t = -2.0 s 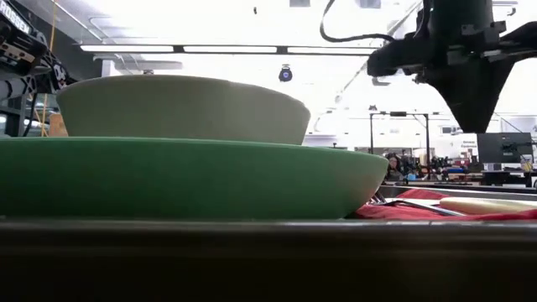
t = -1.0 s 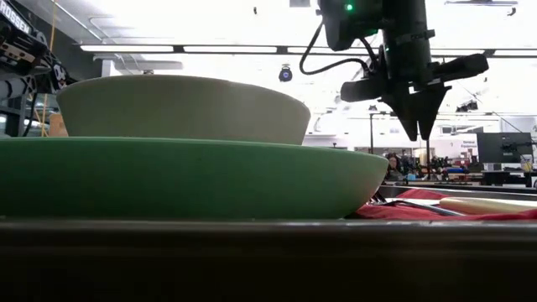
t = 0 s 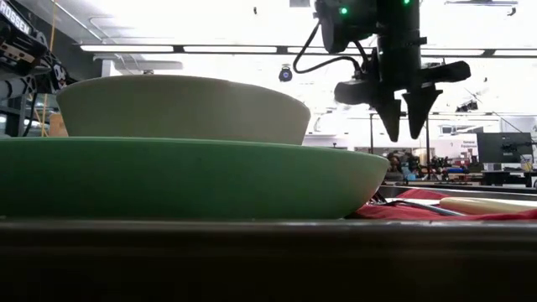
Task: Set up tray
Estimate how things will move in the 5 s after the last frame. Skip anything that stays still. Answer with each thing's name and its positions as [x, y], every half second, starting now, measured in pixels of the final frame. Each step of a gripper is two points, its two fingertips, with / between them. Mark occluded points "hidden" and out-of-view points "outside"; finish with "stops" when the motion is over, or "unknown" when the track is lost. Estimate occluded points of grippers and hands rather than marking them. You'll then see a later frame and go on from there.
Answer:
spoon with grey-blue handle: hidden hidden hidden hidden hidden hidden hidden hidden [435, 178] [459, 163] [451, 139]
robot's right gripper: [397, 142]/[412, 138] [406, 156]/[423, 152] [406, 196]/[422, 194] [390, 188]/[406, 187] [407, 182]/[422, 178] [426, 199]/[442, 195] [426, 210]/[440, 208] [428, 206]/[428, 206] [421, 182]/[422, 182] [428, 171]/[429, 171] [414, 155]/[415, 156]

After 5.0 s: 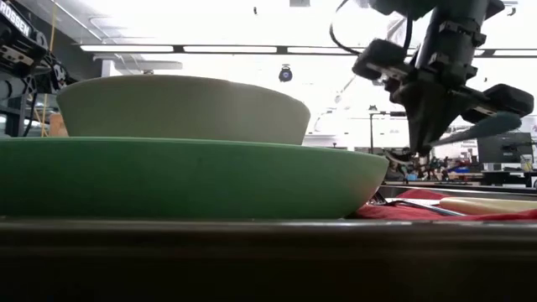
spoon with grey-blue handle: [451, 139] [431, 91] [431, 104] [430, 117] [435, 130] [437, 141] [425, 148] [437, 158] [434, 190] [431, 211] [431, 212]
green plate: [180, 179] [180, 179] [180, 179] [180, 179] [180, 179] [177, 179] [168, 178] stops
pale beige bowl: [183, 126] [183, 126] [183, 126] [183, 126] [183, 126] [180, 126] [170, 124] stops
robot's right gripper: [414, 155]/[415, 156] [386, 118]/[386, 118] [361, 109]/[361, 110] [370, 150]/[370, 150] [364, 155]/[365, 156] [372, 168]/[372, 168] [358, 171]/[358, 171] [368, 177]/[368, 177] [370, 188]/[370, 188] [367, 184]/[374, 188] [362, 177]/[376, 184]

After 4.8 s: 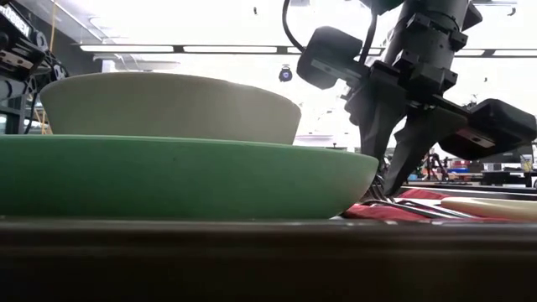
robot's left gripper: outside outside outside [20, 1]/outside outside [85, 3]/outside [100, 15]/[94, 12] [96, 18]/[89, 14] [87, 8]/[79, 3] [64, 6]/outside [39, 5]/outside
robot's right gripper: [363, 183]/[377, 189] [372, 174]/[384, 180] [372, 95]/[378, 99] [372, 45]/[376, 50] [395, 28]/[398, 32] [421, 22]/[423, 26] [439, 18]/[441, 22] [449, 46]/[451, 51] [450, 45]/[449, 50] [442, 43]/[441, 49] [440, 49]/[440, 55]

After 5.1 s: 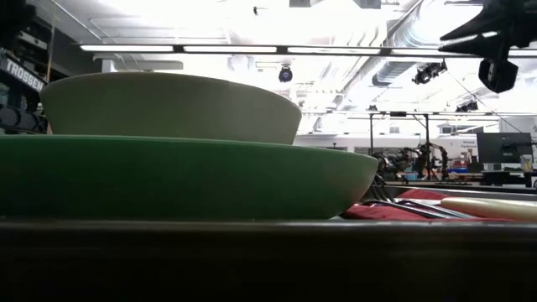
robot's left gripper: [30, 6]/outside [43, 3]/outside [84, 23]/[71, 17] [102, 27]/[92, 23] [110, 38]/[101, 35] [110, 50]/[101, 48] [115, 62]/[107, 61] stops
robot's right gripper: [439, 43]/[439, 49] [445, 23]/[445, 24] [448, 20]/[448, 20] [451, 16]/[451, 16] [442, 43]/[442, 43] [444, 52]/[444, 52] stops

